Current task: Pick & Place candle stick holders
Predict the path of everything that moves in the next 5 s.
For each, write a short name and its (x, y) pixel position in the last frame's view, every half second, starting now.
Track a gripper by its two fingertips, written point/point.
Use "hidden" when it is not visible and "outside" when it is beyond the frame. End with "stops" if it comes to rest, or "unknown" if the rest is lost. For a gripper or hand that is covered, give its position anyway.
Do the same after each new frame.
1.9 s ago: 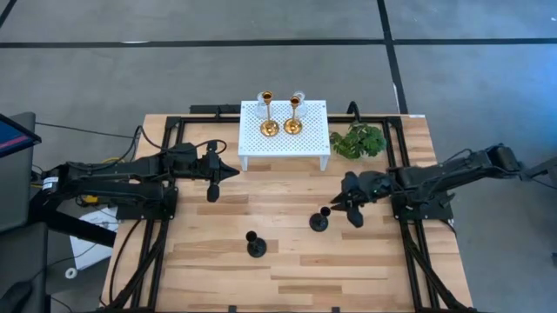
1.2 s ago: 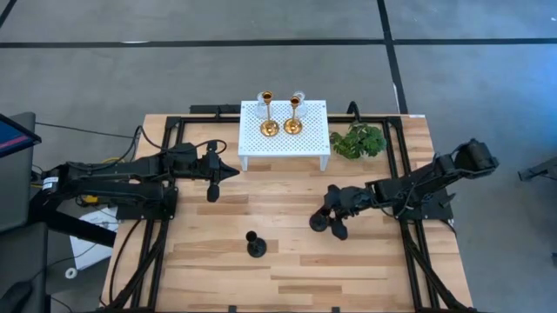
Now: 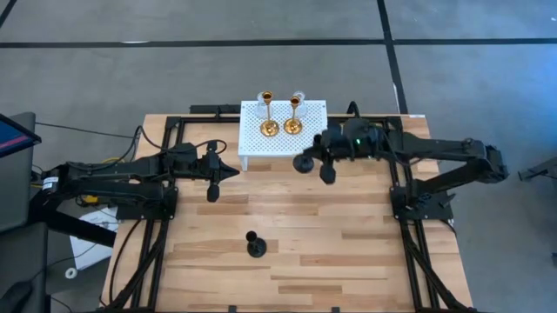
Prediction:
short black candlestick holder: (305, 159) (298, 137) stops
robot's left gripper: (239, 172)/(239, 172) (239, 172)/(239, 172) (239, 172)/(239, 172) (239, 172)/(239, 172) (239, 172)/(239, 172) (239, 172)/(239, 172) (236, 185)/(236, 185) (231, 209)/(231, 210) (236, 220)/(236, 220) (248, 229)/(248, 230) (254, 235)/(251, 241)
robot's right gripper: (304, 153)/(304, 153) (293, 132)/(293, 132) (292, 129)/(292, 129) (293, 130)/(293, 130) (294, 135)/(295, 129) (310, 136)/(314, 124) (326, 149)/(326, 148) (322, 162)/(322, 162) stops

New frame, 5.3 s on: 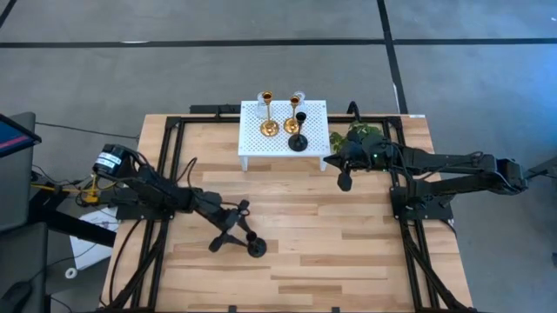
tall black candlestick holder: (255, 244) (255, 244) (255, 243) (255, 235) (256, 208) (265, 165) (276, 141) (273, 133) stops
robot's left gripper: (254, 238)/(248, 247) (259, 238)/(252, 249) (264, 243)/(260, 250) (264, 236)/(264, 236) (264, 209)/(264, 209) (271, 159)/(271, 159) (283, 136)/(283, 136) (279, 125)/(279, 126) (278, 127)/(279, 127) (278, 122)/(279, 125) (274, 118)/(279, 129)

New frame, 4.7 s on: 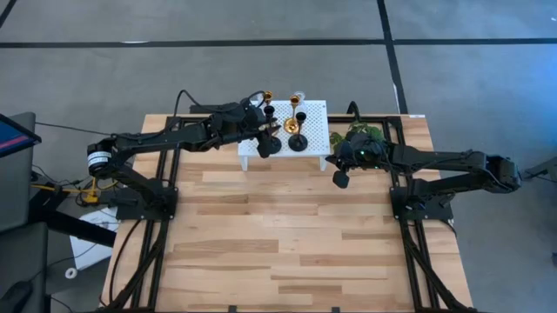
robot's left gripper: (276, 119)/(279, 125) (265, 118)/(271, 131) (241, 134)/(244, 142) (234, 163)/(234, 163) (228, 165)/(228, 166) (223, 173)/(223, 173) (217, 176)/(217, 176) stops
robot's right gripper: (325, 159)/(325, 159) (325, 160)/(325, 160) (332, 160)/(332, 160) (341, 161)/(341, 161) (344, 163)/(344, 163) (344, 163)/(344, 163) (344, 163)/(344, 163) (357, 156)/(357, 156) (368, 158)/(368, 158) (363, 153)/(363, 153) (354, 159)/(354, 159)

